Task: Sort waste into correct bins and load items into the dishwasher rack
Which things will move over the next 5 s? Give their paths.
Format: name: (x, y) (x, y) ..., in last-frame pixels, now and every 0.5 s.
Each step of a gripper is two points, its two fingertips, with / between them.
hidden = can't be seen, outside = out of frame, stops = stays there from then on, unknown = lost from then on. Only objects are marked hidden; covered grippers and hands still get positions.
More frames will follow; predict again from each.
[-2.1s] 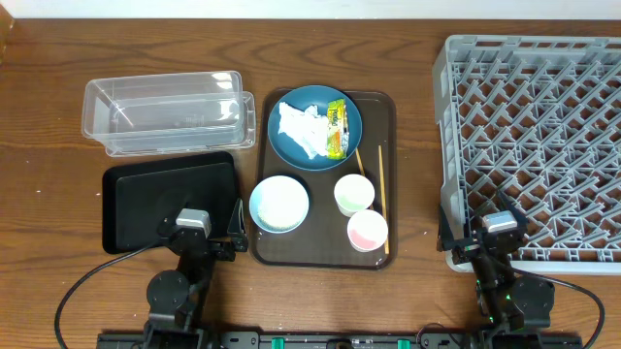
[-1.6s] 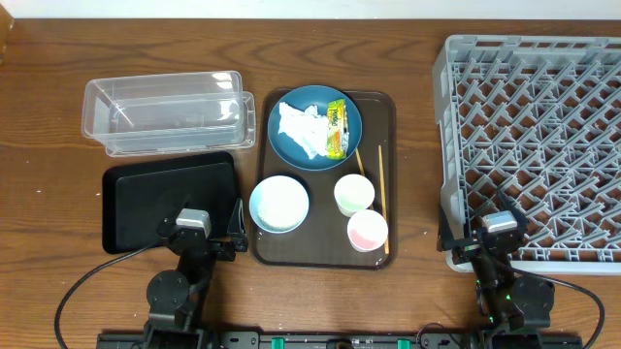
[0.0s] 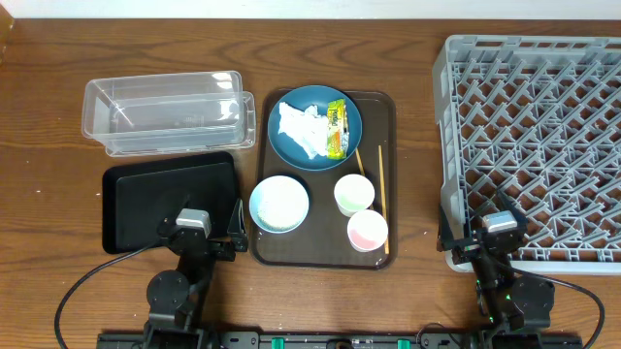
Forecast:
crumpled white napkin: (304, 129) (304, 129) (304, 129) (304, 129) (304, 129) (304, 129) (304, 129) (304, 129) (308, 127) (286, 105) (232, 91)
yellow snack wrapper: (337, 129) (337, 129) (337, 129) (337, 129) (337, 129) (337, 129) (337, 129) (336, 129) (332, 136) (325, 137) (321, 132)
robot's left gripper: (191, 196)/(239, 202) (191, 196)/(239, 201) (197, 216)/(241, 215) (209, 227)/(254, 224) (215, 226)/(259, 221) (231, 154)/(275, 154) (274, 110)/(313, 115) (290, 128)/(320, 134) (305, 135)/(308, 136) (269, 103)/(273, 103) (207, 84)/(218, 83)
robot's right gripper: (440, 203)/(493, 192) (439, 204)/(491, 192) (441, 213)/(493, 205) (444, 220)/(495, 220) (440, 215)/(490, 218) stops

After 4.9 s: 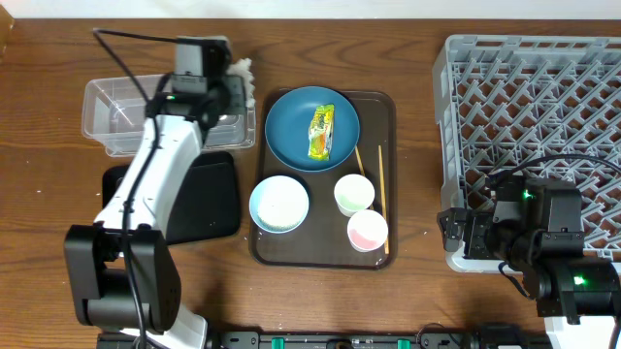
crumpled white napkin: (239, 83) (214, 111) stops
yellow snack wrapper: (321, 132) (321, 132) (321, 132) (323, 132) (334, 134) (278, 102) (221, 70) (216, 79) (212, 88) hidden (215, 107)
robot's left gripper: (223, 87)/(229, 86) (193, 88)/(220, 84) (266, 110)/(294, 114) (300, 136)/(328, 143) (320, 149)/(330, 152) (303, 126)/(304, 126) (221, 94)/(223, 94) (188, 99)/(213, 95) (184, 113)/(227, 109) (197, 80)/(224, 78) (199, 103)/(223, 100)

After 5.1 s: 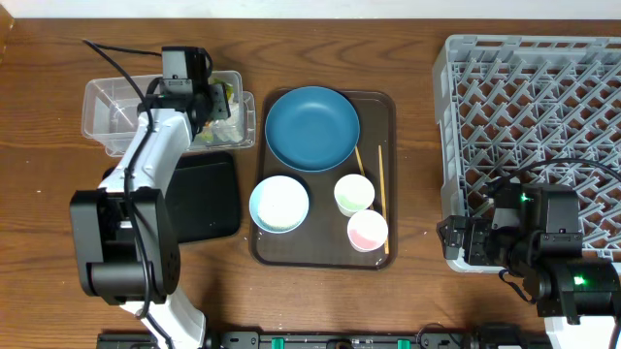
pale pink cup: (368, 231) (368, 231) (368, 231) (368, 231) (365, 231) (360, 236) (359, 219) (362, 188) (367, 173) (376, 181) (377, 182)
robot's left gripper: (197, 100)/(221, 97) (225, 109)/(252, 108) (299, 180)/(327, 187) (329, 222)/(357, 229) (330, 230)/(358, 236) (341, 235)/(347, 236) (350, 247)/(351, 247) (340, 206)/(341, 206) (353, 172)/(353, 173) (357, 181)/(357, 181) (357, 181)/(357, 181)
robot's right gripper: (439, 228)/(489, 231) (439, 228)/(489, 231) (439, 228)/(489, 231) (439, 228)/(489, 232) (439, 230)/(489, 234) (439, 231)/(489, 234) (439, 230)/(489, 234) (430, 196)/(477, 195) (390, 228)/(407, 192) (389, 212)/(399, 163) (390, 216)/(395, 166)

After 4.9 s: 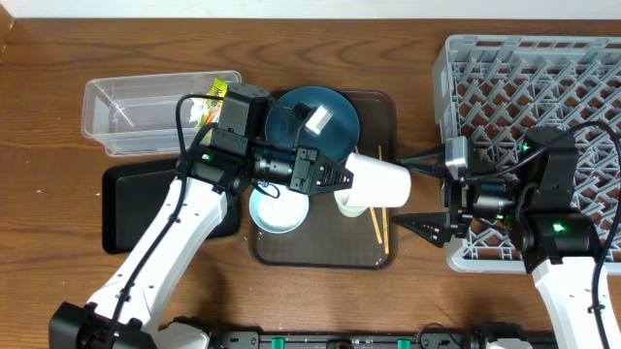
pale pink cup: (376, 181) (381, 186) (383, 187) (384, 174) (466, 161) (530, 182) (595, 203) (593, 211) (588, 212) (588, 212) hidden
pale green cup: (354, 195) (354, 195) (354, 195) (354, 195) (354, 195) (354, 195) (354, 195) (354, 195) (354, 195) (352, 196) (349, 183)
robot's left gripper: (357, 181)/(357, 181) (362, 187)/(362, 187) (363, 188)/(364, 188) (330, 189)/(352, 187) (220, 199)/(258, 193) (206, 196)/(247, 189) (206, 196)/(247, 189) (207, 194)/(250, 187) (257, 178)/(297, 181) (311, 189)/(343, 198) (329, 203)/(330, 203)
robot's right gripper: (390, 216)/(395, 165) (390, 215)/(394, 166) (392, 206)/(393, 176) (392, 186)/(403, 167) (472, 168)/(502, 170) (606, 164)/outside (618, 190)/outside (590, 182)/outside (525, 151)/(563, 173) (474, 155)/(516, 164) (475, 157)/(517, 166)

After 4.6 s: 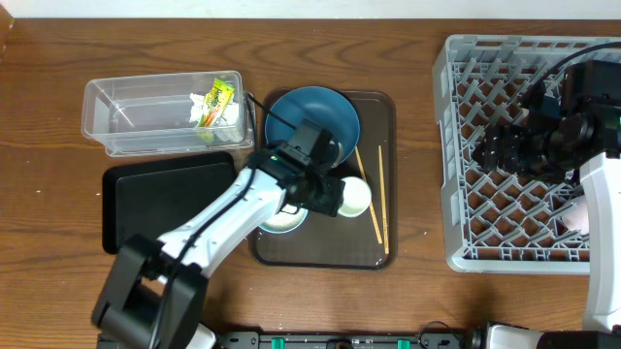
pale green cup: (351, 197) (348, 179) (345, 162) (351, 165) (353, 169) (367, 164) (461, 148) (600, 151) hidden (612, 182) (612, 182)
robot's left gripper: (317, 194)/(342, 202) (330, 202)/(331, 202) (323, 152)/(323, 152) (342, 169)/(342, 169) (342, 170)/(343, 170) (340, 167)/(344, 167) (281, 197)/(301, 195) (253, 190)/(276, 191) stops
robot's right gripper: (475, 156)/(516, 165) (477, 157)/(520, 167) (432, 144)/(463, 140) (361, 181)/(366, 148) (353, 188)/(357, 161) (358, 183)/(366, 166) (470, 147)/(497, 147) (616, 160)/outside outside (611, 147)/outside (598, 127)/outside

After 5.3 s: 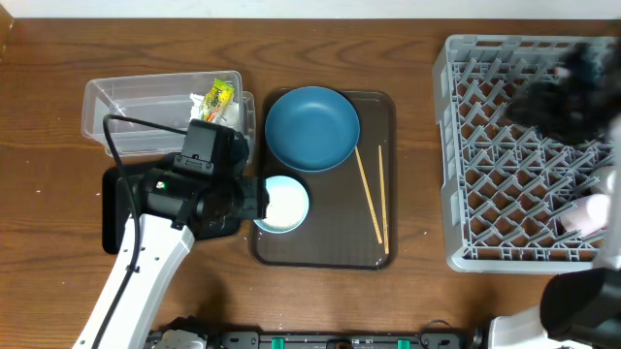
robot's right gripper: (499, 112)/(530, 125) (368, 109)/(404, 104) (347, 125)/(373, 125) (357, 132)/(364, 132) (360, 135)/(360, 135) (450, 65)/(450, 65) outside outside outside outside outside

